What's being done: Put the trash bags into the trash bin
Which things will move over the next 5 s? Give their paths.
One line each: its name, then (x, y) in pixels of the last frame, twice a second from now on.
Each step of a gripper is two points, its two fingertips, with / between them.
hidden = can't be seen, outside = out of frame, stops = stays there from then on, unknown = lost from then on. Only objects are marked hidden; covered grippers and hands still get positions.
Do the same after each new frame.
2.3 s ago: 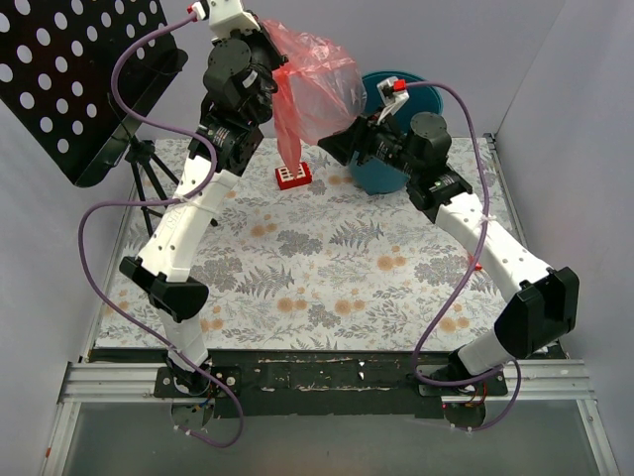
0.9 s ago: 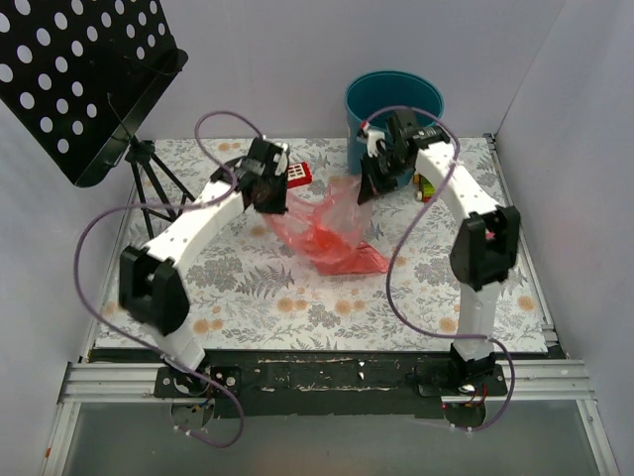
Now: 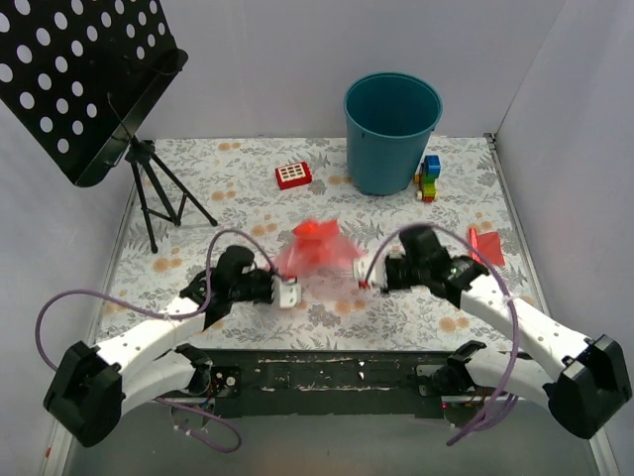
translucent red trash bag: (318, 256) (320, 257) (315, 138) (316, 71) (314, 163) (315, 204) (319, 117) (327, 55) (322, 225) (320, 181) (322, 12)
robot's left gripper: (287, 279)/(287, 281) (282, 230)/(284, 232) (265, 76)/(267, 76) (266, 115)/(269, 116) (231, 146)/(234, 146) (234, 201)/(236, 202) (268, 74)/(270, 75) outside (282, 265)/(282, 267) (251, 235)/(253, 236) outside
robot's right gripper: (376, 274)/(376, 274) (373, 246)/(373, 246) (369, 99)/(369, 99) (370, 103)/(370, 103) (375, 173)/(375, 173) (398, 198)/(398, 198) (359, 61)/(359, 61) outside (374, 282)/(374, 282) (364, 200)/(364, 200) outside

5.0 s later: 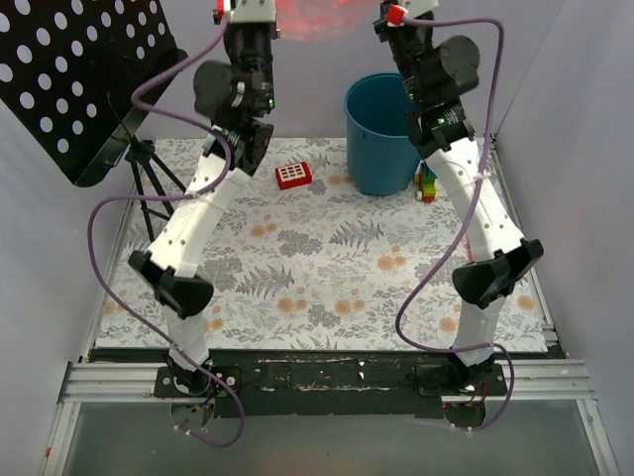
translucent red trash bag: (322, 12) (324, 218) (316, 281) (308, 114) (308, 93) (314, 205) (318, 215) (320, 21) (320, 178) (317, 269) (314, 195)
robot's left gripper: outside (275, 285)/(275, 287) (269, 242)/(270, 244) (258, 61)/(260, 62) (239, 62)/(242, 63) (275, 241)/(276, 243) (260, 210)/(262, 211) outside (294, 229)/(295, 230) (278, 237)/(279, 239) (267, 156)/(269, 157)
robot's right gripper: outside (392, 317)/(392, 317) (370, 244)/(370, 244) (347, 73)/(347, 73) (430, 54)/(430, 54) (383, 246)/(383, 246) (385, 183)/(385, 183) outside (359, 226)/(359, 226) (375, 261)/(375, 261) (359, 129)/(359, 129)

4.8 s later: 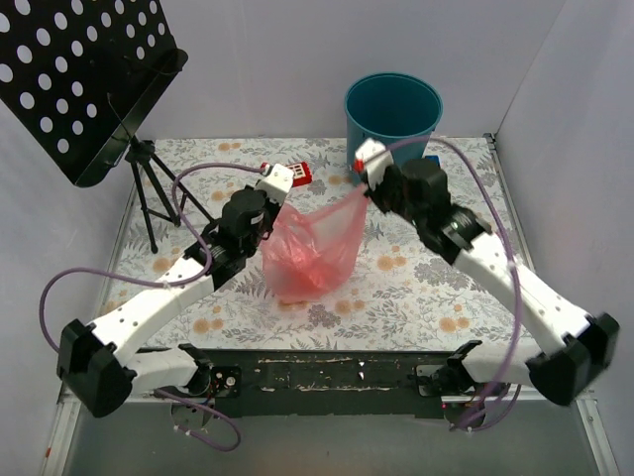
translucent red trash bag: (311, 248) (314, 67) (327, 190) (332, 270) (329, 268) (306, 241) (274, 152) (270, 108) (287, 113) (316, 147) (329, 180)
teal trash bin: (392, 133) (392, 133) (392, 133) (392, 133) (392, 133) (388, 140) (365, 176) (353, 197) stops
robot's left gripper: (266, 195)/(268, 196) outside (278, 270)/(278, 271) (265, 224)/(267, 225) (252, 234)/(254, 235) (251, 197)/(253, 198) (219, 22)/(222, 23) outside outside (336, 31)/(339, 32) (325, 89)/(328, 90)
robot's right gripper: (368, 182)/(368, 182) outside (389, 294)/(389, 294) (369, 219)/(377, 179) (369, 159)/(382, 134) (372, 145)/(372, 145) (353, 184)/(353, 184) (348, 192)/(356, 172) (383, 106)/(402, 92) (374, 113)/(391, 99) (350, 168)/(356, 162)

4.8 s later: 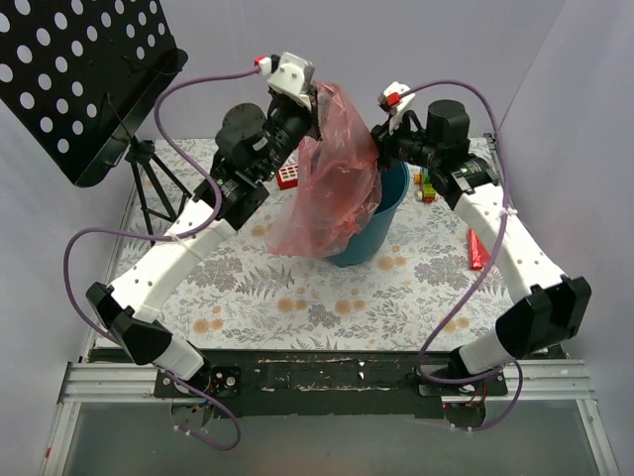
translucent red trash bag: (330, 180) (329, 180) (326, 179) (317, 168) (316, 165) (330, 160) (347, 160) (346, 160) (351, 163) stops
robot's left gripper: (333, 85)/(335, 86) (326, 81)/(328, 82) (321, 85)/(324, 85) (299, 75)/(301, 75) (291, 70)/(293, 71) (286, 74)/(288, 74) (297, 90)/(299, 90) (290, 118)/(292, 118) (310, 135)/(312, 135) (312, 123)/(314, 123) (306, 127)/(309, 127)
robot's right gripper: (355, 151)/(364, 141) (367, 146)/(384, 136) (342, 127)/(356, 95) (294, 221)/(304, 185) (285, 216)/(297, 183) (325, 180)/(325, 180) (380, 148)/(380, 148) (391, 142)/(391, 142) (388, 155)/(411, 131) (373, 145)/(398, 118) (399, 138)/(399, 138)

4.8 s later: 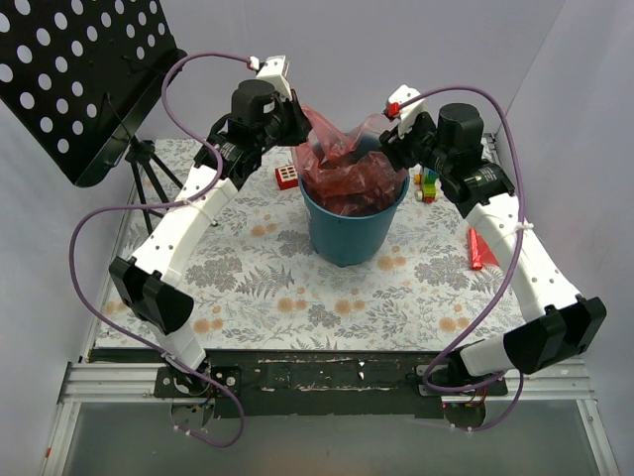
robot's left gripper: (309, 123)/(311, 123) (302, 115)/(304, 115) (286, 152)/(297, 153) (279, 185)/(297, 182) (259, 160)/(283, 155) (270, 131)/(290, 156) (297, 146)/(302, 157) (292, 149)/(293, 151) (295, 169)/(296, 171) (291, 173)/(291, 175) (289, 174)/(290, 176)
robot's right gripper: (381, 145)/(396, 131) (414, 130)/(414, 130) (399, 148)/(399, 148) (403, 177)/(406, 175) (426, 142)/(441, 132) (396, 151)/(408, 140) (396, 149)/(396, 149) (407, 147)/(407, 147) (392, 132)/(402, 117) (359, 162)/(363, 142) (363, 163)/(365, 153)

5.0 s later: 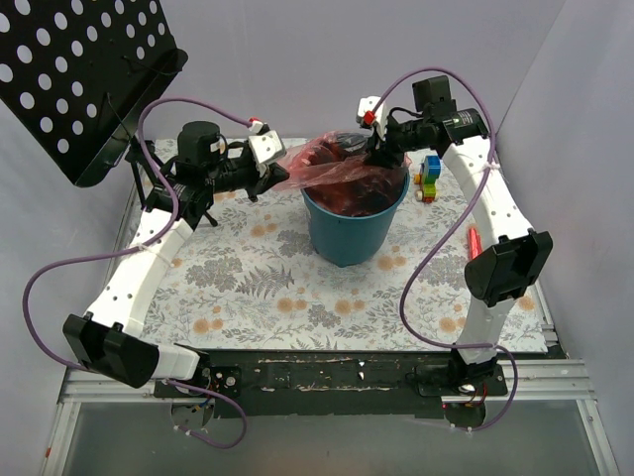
translucent red trash bag: (347, 172) (345, 172) (345, 172) (347, 174) (347, 174) (346, 174) (343, 175) (345, 175) (350, 180) (354, 186) (353, 189)
robot's left gripper: (289, 174)/(290, 176) (288, 175)/(289, 177) (297, 189)/(298, 190) (298, 192)/(299, 194) (297, 192)/(298, 194) (296, 193)/(297, 195) (300, 193)/(301, 195) (301, 194)/(302, 196) (299, 194)/(300, 196) (305, 216)/(306, 218) (298, 216)/(310, 227)
robot's right gripper: (363, 162)/(365, 152) (371, 153)/(371, 153) (394, 202)/(395, 200) (365, 142)/(372, 121) (363, 160)/(367, 145) (375, 163)/(375, 163) (386, 188)/(389, 175) (369, 161)/(379, 138) (380, 165)/(380, 165) (399, 229)/(399, 229) (411, 221)/(418, 214)

